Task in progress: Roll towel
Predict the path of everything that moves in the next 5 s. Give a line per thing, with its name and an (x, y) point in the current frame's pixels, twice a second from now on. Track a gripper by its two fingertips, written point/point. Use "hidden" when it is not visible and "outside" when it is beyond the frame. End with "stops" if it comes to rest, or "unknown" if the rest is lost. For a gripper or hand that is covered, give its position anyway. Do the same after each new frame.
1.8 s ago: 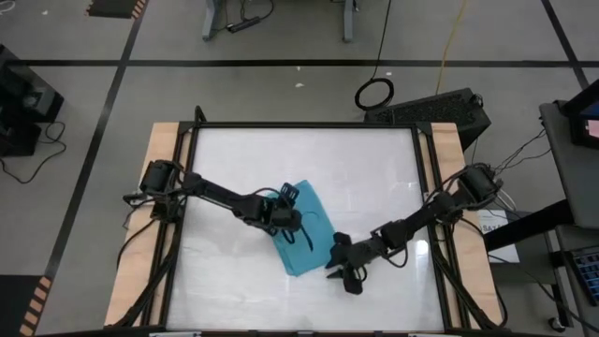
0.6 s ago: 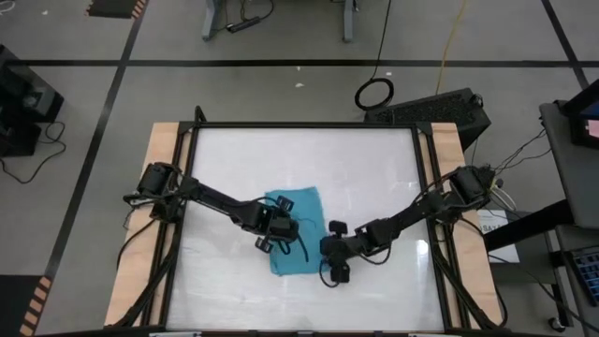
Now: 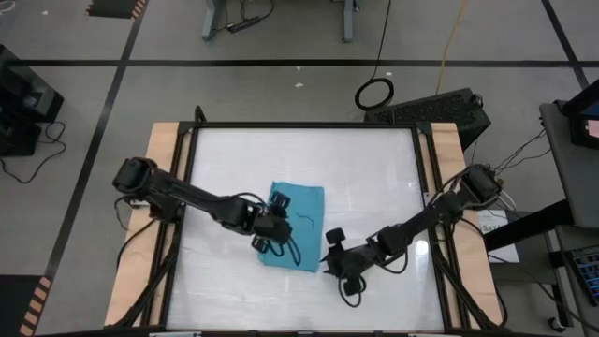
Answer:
teal towel: (293, 227) (293, 227) (293, 227) (293, 227) (294, 227) (294, 228) (296, 228) (301, 228) stops
robot's left gripper: (287, 217)/(283, 226) (269, 245)/(263, 252) (268, 246)/(259, 256) (267, 246)/(258, 257) (266, 252)/(256, 263) (278, 254)/(269, 262) (277, 261)/(276, 261) (283, 266)/(283, 266) (281, 264)/(281, 265) stops
robot's right gripper: (323, 272)/(320, 263) (319, 273)/(314, 262) (312, 272)/(307, 262) (312, 265)/(312, 265) (317, 263)/(317, 263) (317, 264)/(317, 264) (318, 266)/(318, 266) (324, 271)/(324, 271) (329, 263)/(329, 263) (330, 260)/(331, 258) (332, 269)/(331, 260)

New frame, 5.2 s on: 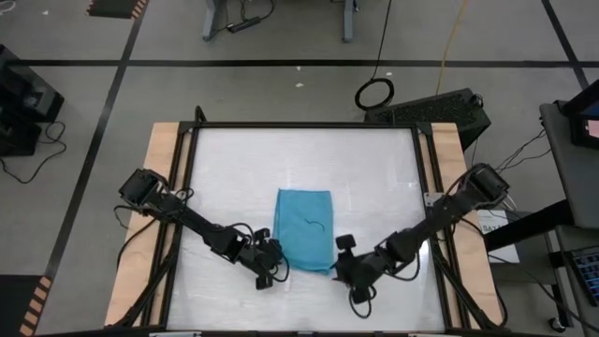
robot's left gripper: (279, 265)/(279, 265) (279, 265)/(279, 265) (279, 265)/(279, 265) (276, 268)/(276, 270) (273, 269)/(271, 279) (265, 259)/(263, 271) (283, 271)/(278, 281) (285, 264)/(281, 273) (281, 263)/(276, 272) (280, 264)/(278, 267) (279, 265)/(279, 266)
robot's right gripper: (332, 278)/(329, 269) (329, 275)/(326, 267) (322, 273)/(322, 270) (317, 266)/(317, 266) (315, 259)/(315, 259) (314, 255)/(314, 255) (314, 254)/(314, 254) (314, 254)/(314, 254) (314, 254)/(314, 254) (314, 256)/(315, 253) (321, 267)/(317, 255)

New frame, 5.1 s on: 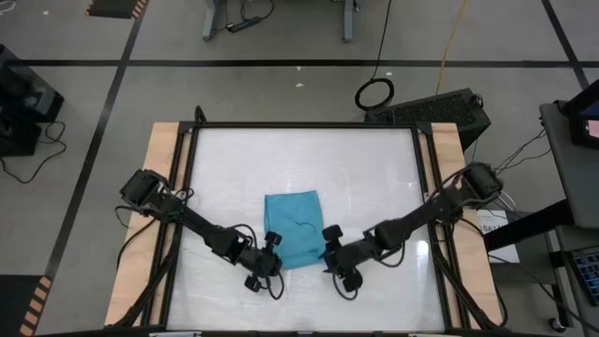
teal towel: (295, 230) (295, 230) (295, 231) (295, 231) (302, 238) (308, 243) (310, 242) stops
robot's right gripper: (323, 270)/(318, 258) (322, 263)/(318, 254) (322, 259)/(318, 251) (324, 259)/(324, 259) (326, 275)/(326, 275) (323, 286)/(323, 286) (328, 289)/(328, 289) (329, 284)/(329, 283) (340, 292)/(339, 283) (335, 288)/(331, 278) (328, 285)/(326, 276)

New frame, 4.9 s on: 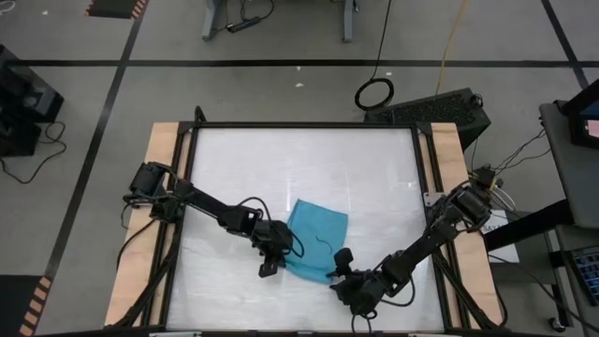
teal towel: (314, 241) (314, 242) (317, 249) (318, 249) (319, 250) (319, 254) (319, 258) (320, 260) (323, 262) stops
robot's left gripper: (286, 266)/(286, 267) (285, 269)/(285, 271) (286, 271)/(278, 282) (286, 282)/(278, 289) (290, 269)/(283, 275) (286, 267)/(281, 271) (282, 286)/(282, 286) (285, 288)/(285, 288) (288, 289)/(288, 290) (291, 285)/(291, 285) (292, 281)/(292, 281)
robot's right gripper: (329, 286)/(326, 276) (330, 281)/(330, 280) (332, 291)/(332, 291) (331, 292)/(331, 292) (330, 292)/(330, 292) (328, 294)/(328, 294) (332, 301)/(332, 301) (337, 304)/(337, 304) (340, 310)/(340, 308) (346, 320)/(343, 309) (337, 319)/(332, 310)

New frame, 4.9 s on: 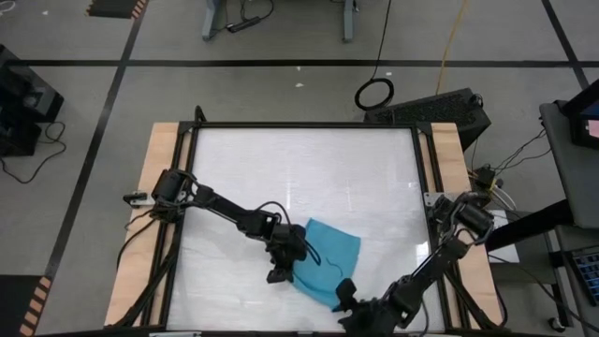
robot's left gripper: (292, 281)/(292, 282) (292, 280)/(292, 281) (291, 280)/(290, 281) (294, 270)/(290, 279) (295, 260)/(287, 269) (295, 277)/(286, 284) (304, 277)/(292, 284) (300, 264)/(288, 275) (291, 277)/(284, 282) (289, 260)/(282, 267) (295, 273)/(282, 283)
robot's right gripper: (338, 322)/(333, 312) (337, 310)/(334, 303) (337, 305)/(335, 298) (338, 302)/(337, 295) stops

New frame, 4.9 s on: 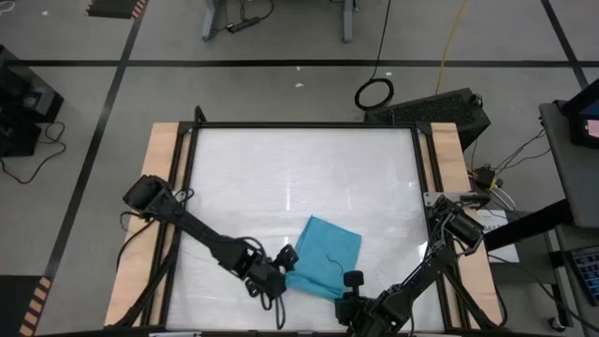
robot's left gripper: (295, 269)/(283, 280) (284, 260)/(272, 271) (290, 292)/(277, 302) (302, 273)/(290, 284) (302, 264)/(292, 275) (300, 275)/(289, 284) (300, 284)/(288, 293) (303, 276)/(291, 286) (301, 275)/(293, 281) (297, 278)/(296, 279) (290, 277)/(290, 277)
robot's right gripper: (336, 299)/(336, 299) (336, 300)/(336, 300) (336, 300)/(336, 300) (336, 300)/(336, 300) (335, 300)/(335, 300) (335, 299)/(335, 299) (335, 299)/(335, 299) (335, 300)/(335, 300) (334, 299)/(334, 299) (335, 300)/(335, 300) (344, 290)/(345, 277)

